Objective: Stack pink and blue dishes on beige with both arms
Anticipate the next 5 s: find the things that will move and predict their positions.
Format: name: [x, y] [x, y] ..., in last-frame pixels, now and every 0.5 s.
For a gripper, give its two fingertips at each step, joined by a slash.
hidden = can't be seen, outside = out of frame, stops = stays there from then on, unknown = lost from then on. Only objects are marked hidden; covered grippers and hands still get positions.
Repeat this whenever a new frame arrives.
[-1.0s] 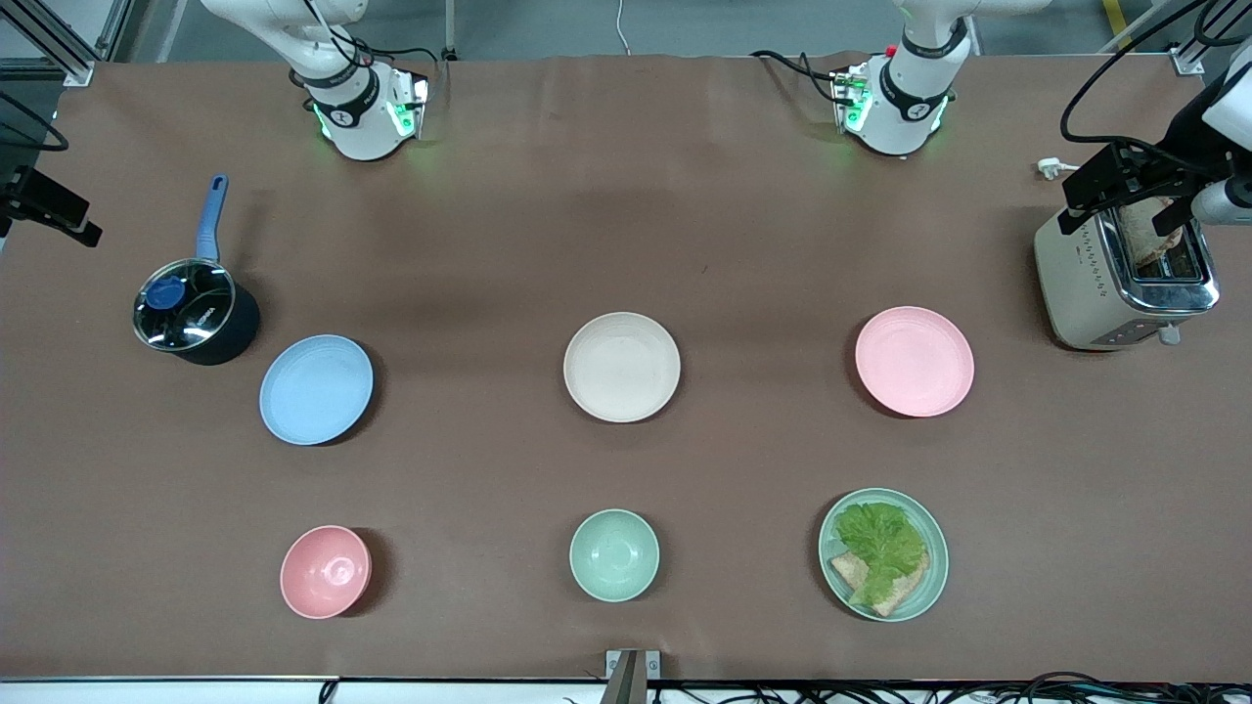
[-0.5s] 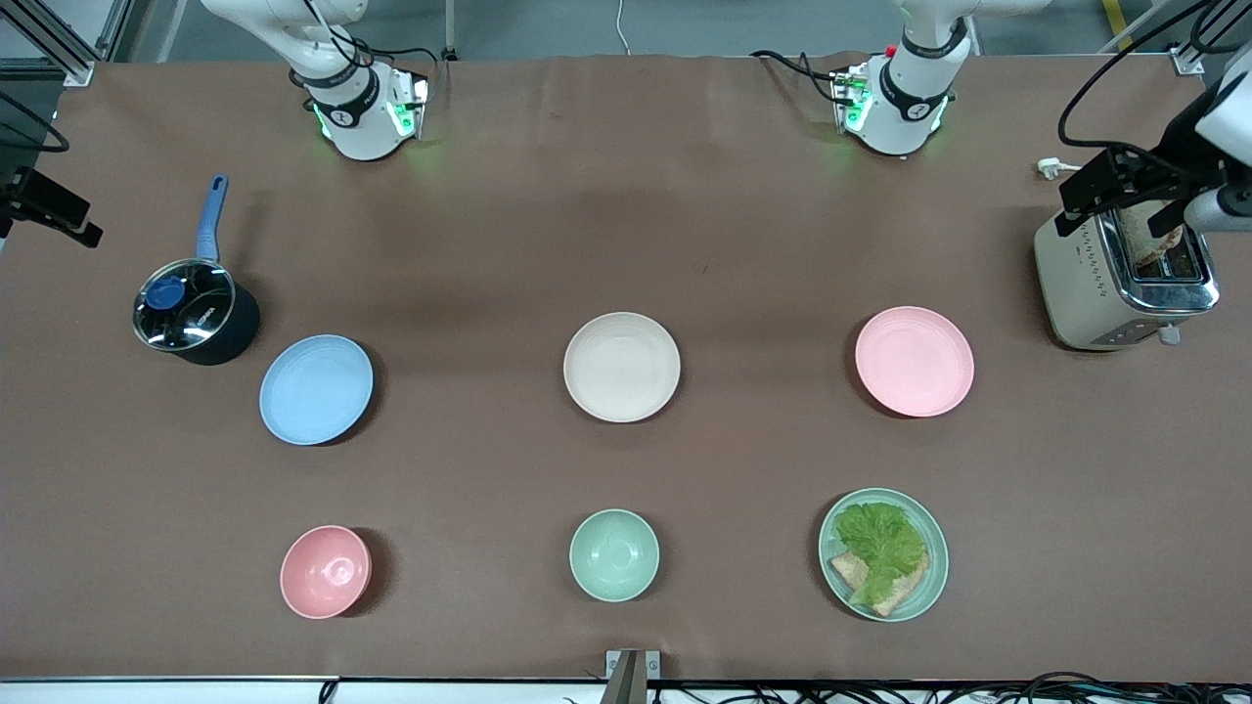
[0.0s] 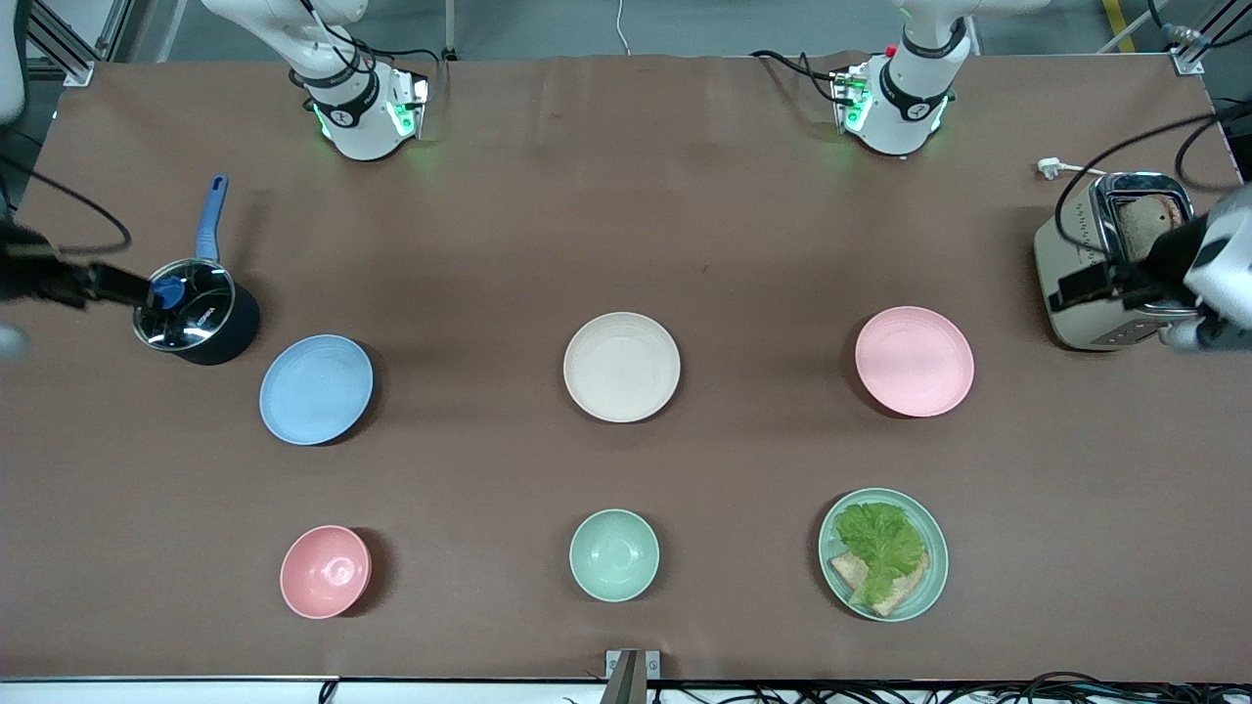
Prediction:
pink plate: [914, 362] [914, 362] [914, 362] [914, 362] [905, 363] [812, 352] [693, 343] [625, 348] [611, 352] [618, 358] [620, 360]
blue plate: [317, 389] [317, 389] [317, 389] [317, 389] [316, 389] [288, 392] [284, 388] [332, 384] [410, 374] [500, 351] [559, 334]
robot's left gripper: [1054, 305]/[1120, 303] [990, 362]/[1042, 369] [974, 363]/[1009, 376] [960, 371]/[980, 378] [969, 379]/[970, 379] [906, 376]/[908, 376] [741, 334]/[744, 334] [677, 350]/[680, 350] [650, 354]/[675, 356] [700, 374]/[758, 374] [884, 371]/[955, 369]
robot's right gripper: [91, 304]/[159, 307] [168, 385]/[215, 378] [241, 406]/[276, 395] [258, 400]/[283, 392] [277, 396]/[280, 395] [252, 395]/[254, 394] [211, 382]/[213, 382] [278, 375]/[280, 375] [344, 375]/[347, 376] [436, 361]/[439, 361] [508, 326]/[510, 326]

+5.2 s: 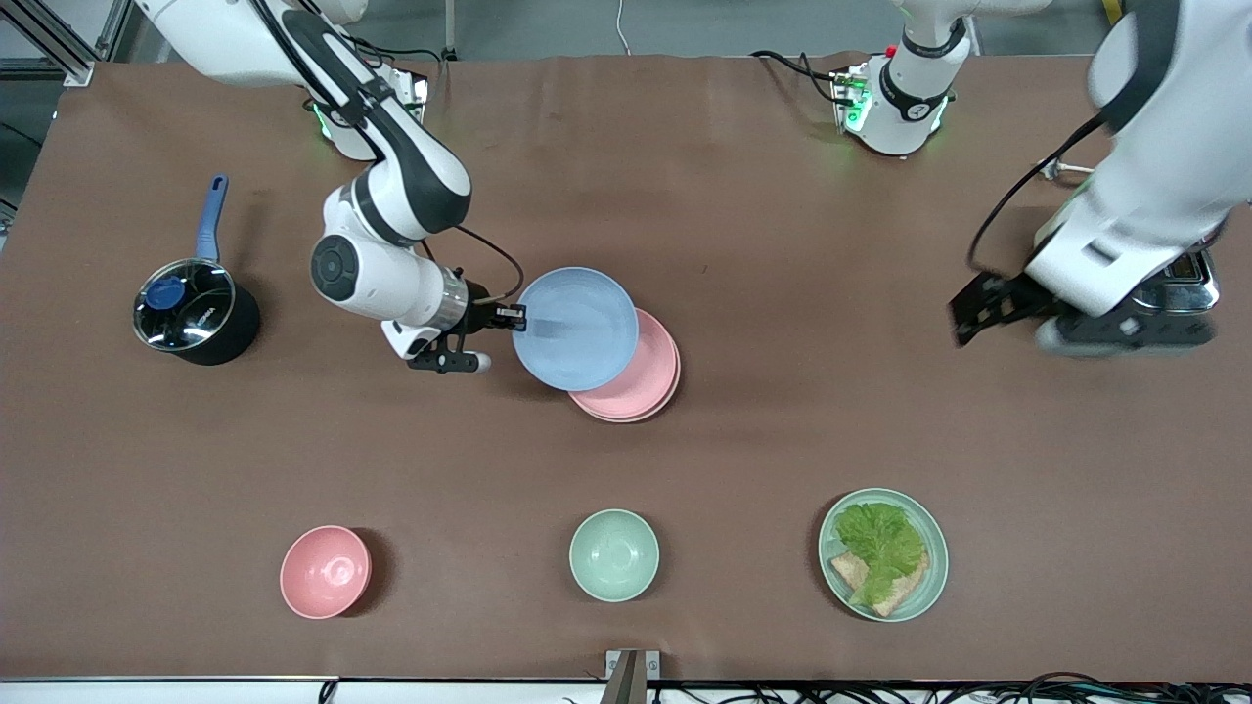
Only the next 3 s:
blue plate: [575, 329] [602, 334] [611, 345] [620, 355] stops
robot's left gripper: [962, 338]/[1041, 340] [1095, 242]/[1188, 243] [1122, 228]/[1218, 229] [1108, 235]/[1200, 237] stops
robot's right gripper: [521, 325]/[524, 325] [551, 332]/[554, 332] [563, 336]/[569, 336] [544, 345]/[579, 343] [358, 323]/[416, 323] [119, 288]/[188, 300] [46, 252]/[123, 264]

